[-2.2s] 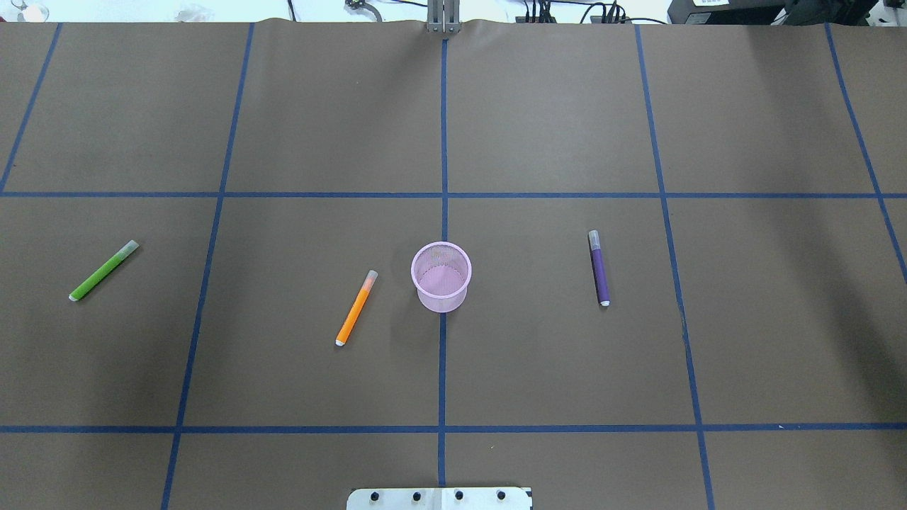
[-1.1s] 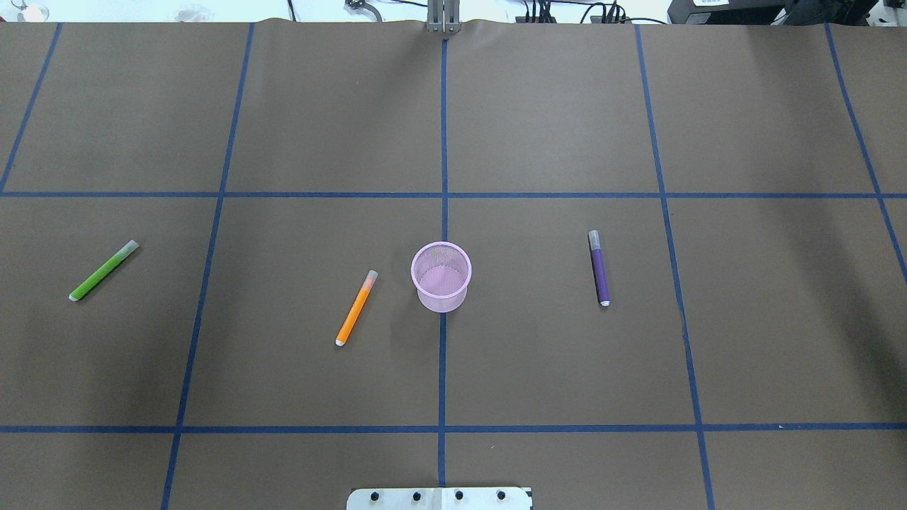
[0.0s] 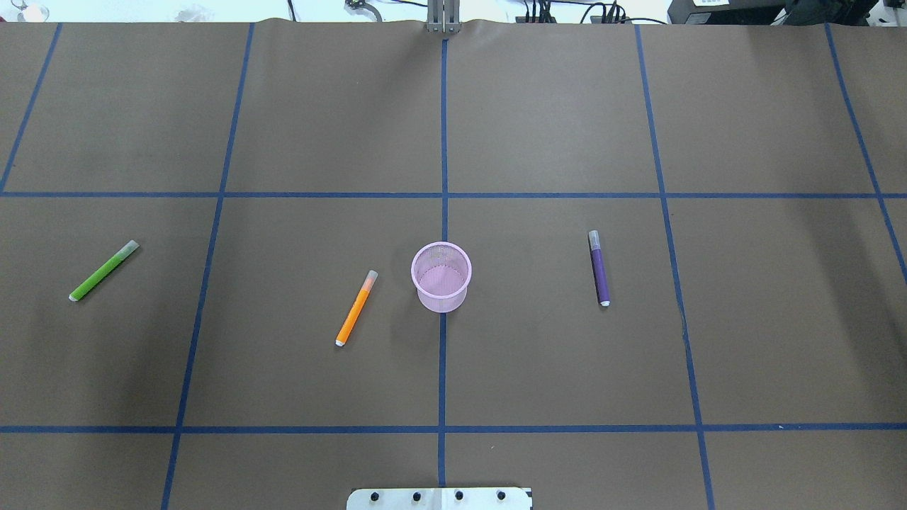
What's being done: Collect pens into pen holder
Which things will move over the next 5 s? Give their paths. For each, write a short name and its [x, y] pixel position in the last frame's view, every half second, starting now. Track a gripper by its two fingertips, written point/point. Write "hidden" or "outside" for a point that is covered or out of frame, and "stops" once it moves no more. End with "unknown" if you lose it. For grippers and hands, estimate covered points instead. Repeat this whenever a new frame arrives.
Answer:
robot's right gripper: outside outside outside outside outside outside outside outside outside [831, 149]/[840, 148] [657, 127]/[665, 128]

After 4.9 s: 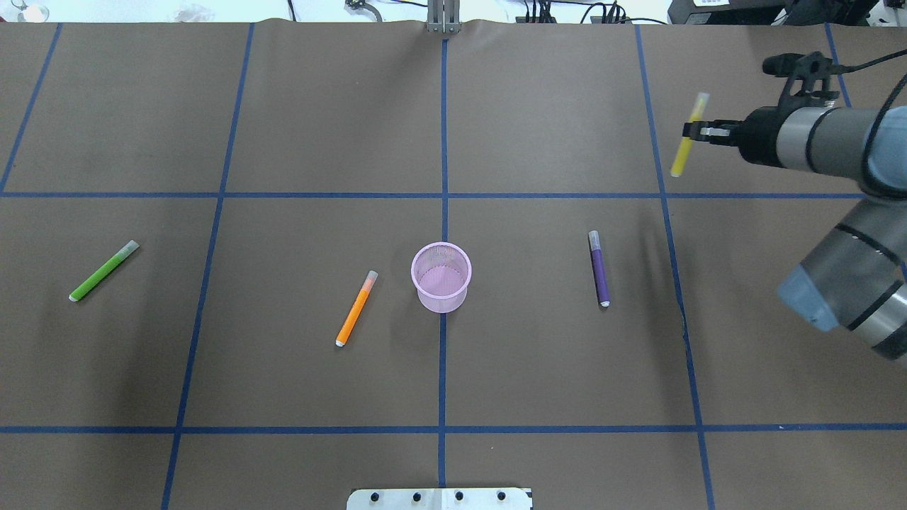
yellow pen: [690, 135] [557, 147] [484, 192] [455, 228] [446, 258] [444, 273] stops
robot's left gripper: outside outside outside outside outside outside/[6, 181] [57, 219]/[96, 237] [71, 224]/[100, 252] [92, 226]/[113, 254] [93, 240]/[112, 266] [95, 244]/[114, 267]
robot's right gripper: [682, 130]/[690, 130] [550, 140]/[560, 142] [472, 190]/[482, 192] [453, 220]/[464, 221] [446, 229]/[467, 231] [449, 215]/[503, 223] [558, 187]/[609, 194] [617, 188]/[668, 192] [628, 194]/[677, 197] stops

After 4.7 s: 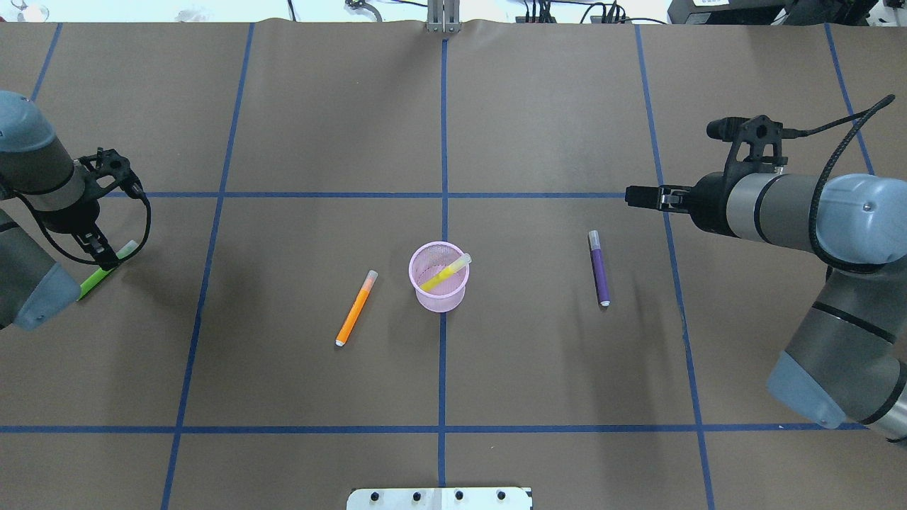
green pen: [103, 271] [103, 271] [103, 271] [104, 271] [105, 271] [145, 263] [256, 242] [367, 221] [428, 224] [454, 232] [448, 255]
robot's left gripper: [93, 242]/[112, 267] [96, 245]/[114, 267] [100, 247]/[117, 268] [104, 252]/[119, 270] [110, 262]/[115, 268] [127, 257]/[132, 263] [229, 212]/[234, 219] [371, 209]/[377, 217] [441, 210]/[448, 217] [461, 220]/[468, 227] [455, 228]/[464, 236]

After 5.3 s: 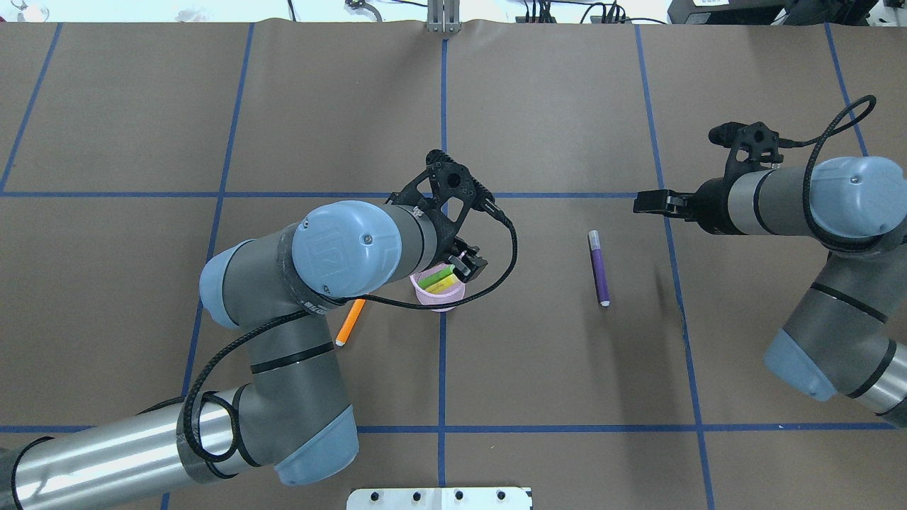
robot's left gripper: [434, 216]/[472, 250] [396, 201]/[445, 232] [383, 196]/[433, 226] [374, 201]/[423, 230] [367, 205]/[417, 232] [361, 208]/[410, 235] [360, 207]/[410, 235] [359, 208]/[408, 235] stops
robot's right gripper: [636, 208]/[683, 216] [605, 224]/[653, 231] [585, 227]/[631, 229] [582, 246]/[624, 246] [588, 266]/[635, 258] [581, 267]/[631, 258] [587, 267]/[631, 260] [579, 264]/[619, 259] [582, 265]/[615, 262] [578, 261]/[607, 261] [595, 258]/[603, 258]

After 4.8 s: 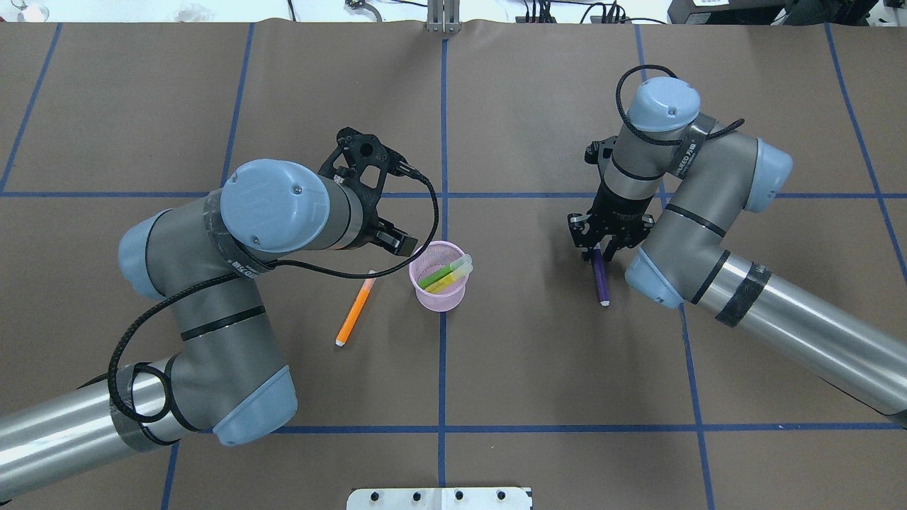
purple pen: [599, 268] [603, 264] [583, 252] [527, 235] [475, 224] [458, 239] [451, 251] [445, 253] [437, 261] stops
robot's left gripper: [353, 210]/[402, 238] [353, 211]/[402, 238] [347, 211]/[396, 240] [268, 217]/[314, 251] [227, 215]/[273, 249] [222, 211]/[268, 246] [222, 211]/[269, 245] [230, 213]/[277, 246] [282, 232]/[329, 261] [329, 271]/[373, 295] [340, 284]/[379, 305]
robot's right gripper: [585, 258]/[605, 258] [596, 256]/[605, 256] [579, 239]/[589, 240] [519, 221]/[529, 223] [470, 207]/[480, 210] [454, 233]/[464, 236] [451, 240]/[461, 242] [441, 233]/[460, 237] [479, 200]/[535, 210] [570, 200]/[627, 203] [617, 204]/[672, 202]

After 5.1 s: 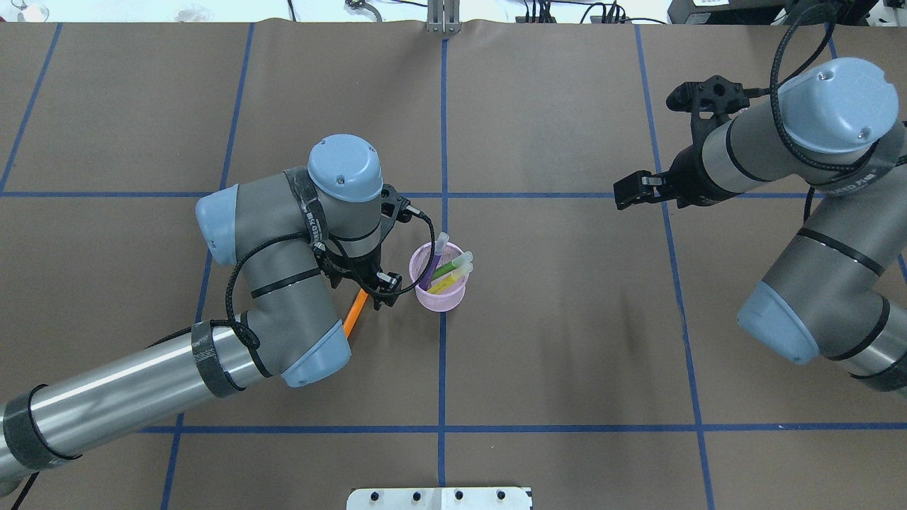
orange pen: [356, 307] [356, 307] [355, 306] [368, 292] [395, 267] [421, 242] [438, 243] [446, 251] [444, 261] [442, 269] [441, 269]
robot's left gripper: [340, 285]/[379, 306] [344, 293]/[378, 311] [356, 303]/[366, 308] [372, 260]/[381, 265] [415, 174]/[424, 178] [441, 194]/[451, 199] [438, 242]/[447, 247] [446, 240]/[456, 246] [450, 230]/[468, 241] [394, 189]/[448, 218] [202, 147]/[254, 175]
robot's right gripper: [619, 204]/[674, 202] [624, 205]/[678, 203] [624, 206]/[678, 204] [626, 198]/[681, 197] [628, 187]/[684, 186] [631, 180]/[687, 179] [631, 180]/[687, 179] [631, 179]/[687, 179] [631, 179]/[687, 179] [648, 172]/[704, 171] [740, 156]/[796, 146]

